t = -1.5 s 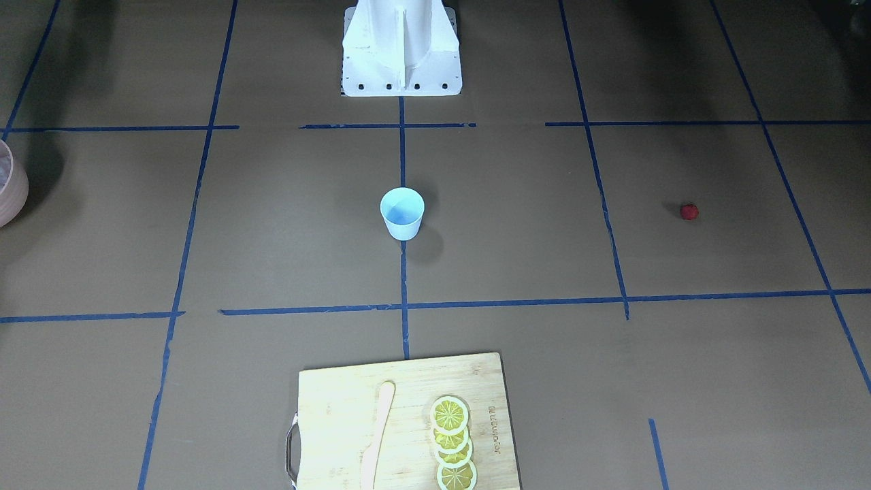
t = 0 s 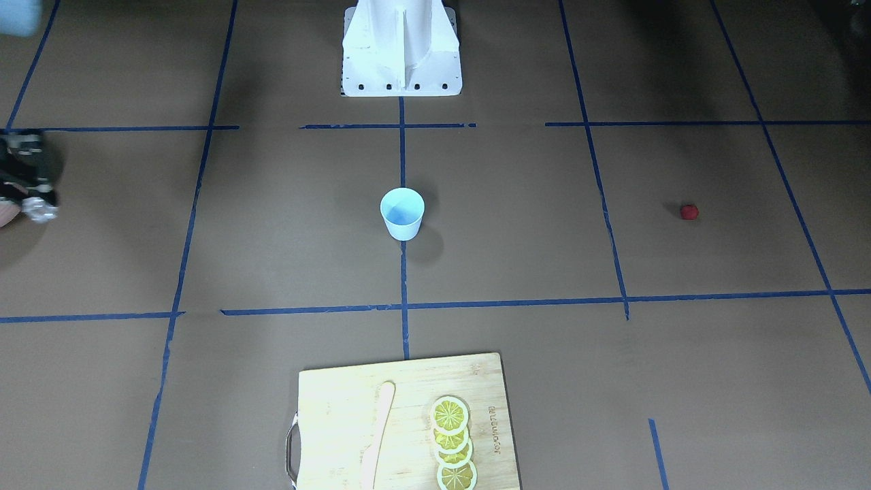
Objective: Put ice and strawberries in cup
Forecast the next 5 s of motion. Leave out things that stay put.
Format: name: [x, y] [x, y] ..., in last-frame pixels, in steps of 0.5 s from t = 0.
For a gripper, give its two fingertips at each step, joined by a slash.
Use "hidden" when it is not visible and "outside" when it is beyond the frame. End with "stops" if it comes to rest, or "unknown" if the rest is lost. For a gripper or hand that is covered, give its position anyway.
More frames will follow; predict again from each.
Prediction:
clear ice cube: [39, 210] [239, 188] [362, 185] hidden hidden [403, 218] stops
robot's right gripper: [46, 200]/[29, 206] [253, 184]/[238, 187] [374, 178]/[361, 179] [416, 195]/[404, 195] [415, 199]/[403, 199] [423, 198]/[391, 199] [399, 197]/[349, 199] [281, 187]/[220, 193] [129, 159]/[61, 171] [9, 127]/outside outside

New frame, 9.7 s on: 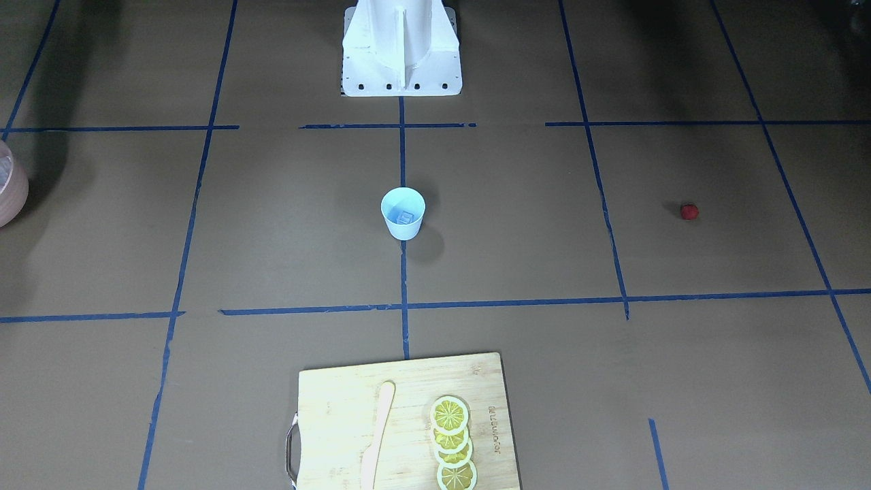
clear ice cube: hidden hidden [109, 154] hidden hidden hidden hidden hidden [403, 216] stops
robot's right gripper: outside outside [31, 144]/[15, 149] [213, 157]/[198, 161] [361, 195]/[347, 197] [406, 197]/[393, 198] [410, 195]/[398, 196] [421, 192]/[390, 196] [427, 189]/[385, 195] [414, 186]/[369, 192] [304, 181]/[244, 186]

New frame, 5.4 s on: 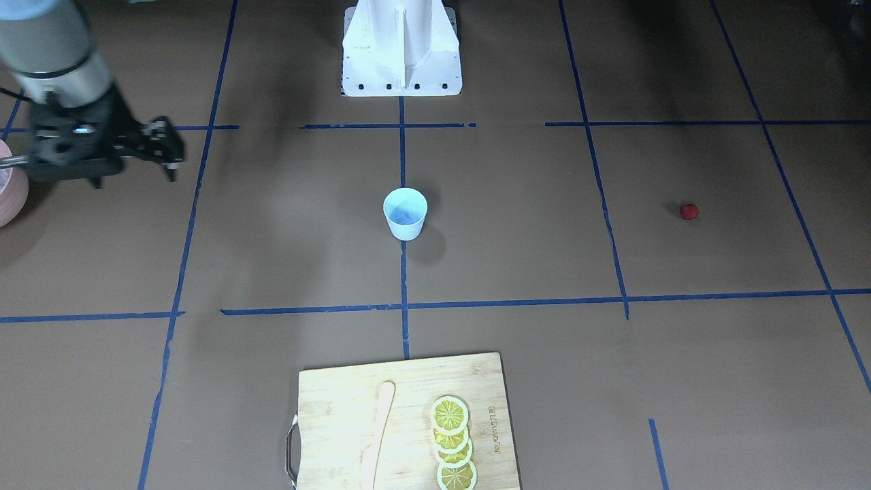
robot's right gripper: [175, 179]/[107, 185] outside outside outside outside outside outside outside outside outside outside

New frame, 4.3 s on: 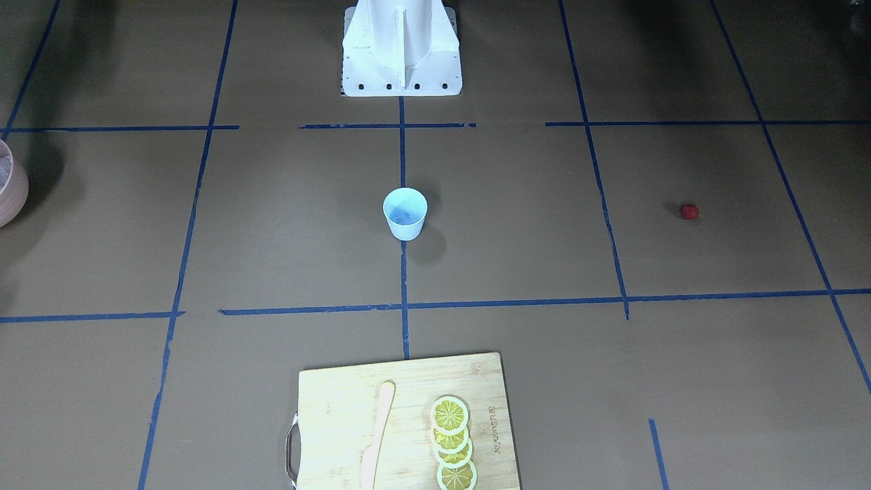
robot's right gripper: outside outside outside outside outside [134, 164]/[117, 168] [302, 175]/[288, 177] [389, 191]/[376, 192] [420, 206]/[407, 207] [419, 208]/[407, 209] [417, 208]/[398, 209]

